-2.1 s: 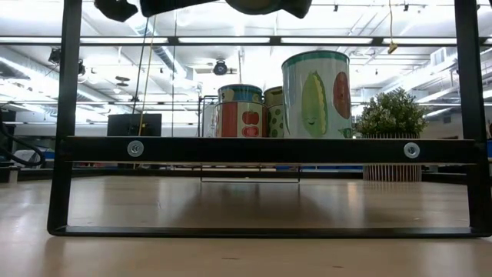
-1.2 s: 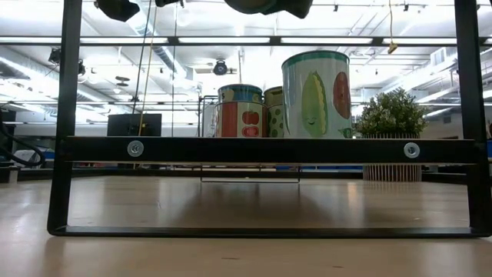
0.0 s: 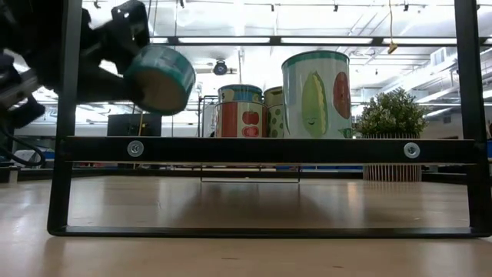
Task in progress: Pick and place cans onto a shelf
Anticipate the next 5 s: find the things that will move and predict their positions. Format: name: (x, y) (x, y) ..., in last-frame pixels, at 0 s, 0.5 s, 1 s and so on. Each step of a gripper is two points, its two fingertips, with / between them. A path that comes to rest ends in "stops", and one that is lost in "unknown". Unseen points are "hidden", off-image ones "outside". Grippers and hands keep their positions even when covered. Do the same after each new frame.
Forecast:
green tuna can: (160, 80) (163, 94) (165, 108) (164, 113) (166, 119) (175, 124) (188, 125) (199, 124) (209, 123) (217, 124) (226, 125)
robot's left gripper: (164, 76)/(146, 91) (180, 118)/(160, 137) (174, 114)/(150, 135) (183, 105)/(147, 139) (184, 99)/(129, 144) (183, 95)/(138, 143) (184, 92)/(161, 133) (205, 106)/(185, 132) (190, 87)/(158, 120) (194, 76)/(162, 99) (202, 93)/(181, 123)

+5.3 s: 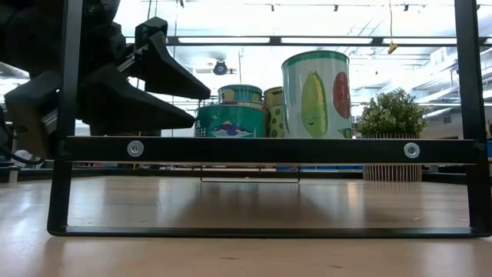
green tuna can: (231, 125) (236, 126) (241, 127) stops
robot's left gripper: (210, 97)/(195, 123) (216, 104)/(194, 128) (225, 101)/(211, 127) (205, 84)/(185, 111) (182, 60)/(170, 60) (173, 39)/(165, 31) (155, 31)/(148, 23) (150, 17)/(148, 13) (145, 26)/(145, 26) (126, 46)/(126, 46) (124, 40)/(124, 40)
robot's right gripper: outside outside outside outside (356, 7)/(347, 42) (370, 23)/(361, 55) outside/(356, 28) outside/(372, 27) outside/(377, 22) outside/(381, 28) (409, 1)/(384, 31)

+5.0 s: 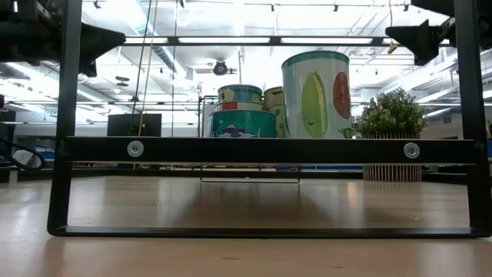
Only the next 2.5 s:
robot's left gripper: (124, 40)/(124, 40) (124, 34)/(124, 34) (116, 25)/(115, 24) (117, 39)/(116, 38) stops
robot's right gripper: (409, 1)/(384, 31) (391, 32)/(380, 58) (380, 47)/(381, 68) stops

